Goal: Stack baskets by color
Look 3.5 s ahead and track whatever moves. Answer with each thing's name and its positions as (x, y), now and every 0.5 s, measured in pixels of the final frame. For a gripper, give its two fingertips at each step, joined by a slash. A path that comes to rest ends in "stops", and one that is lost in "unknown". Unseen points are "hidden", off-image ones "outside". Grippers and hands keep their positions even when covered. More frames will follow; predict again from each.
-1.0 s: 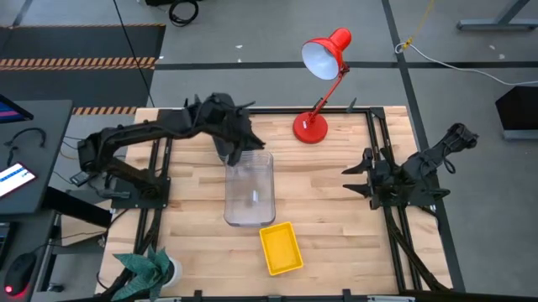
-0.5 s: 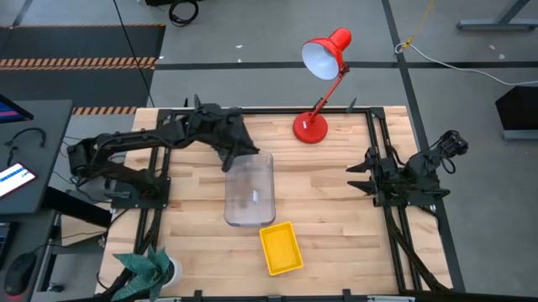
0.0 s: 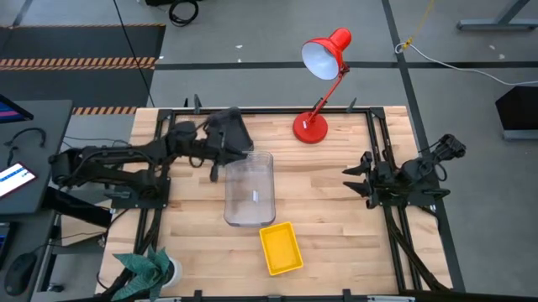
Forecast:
robot's left gripper: (248, 155)/(248, 156) (232, 168)/(232, 168) (217, 171)/(217, 172) (214, 175)/(214, 175) stops
robot's right gripper: (343, 182)/(342, 171) (339, 180)/(339, 172) (340, 172)/(341, 166) stops

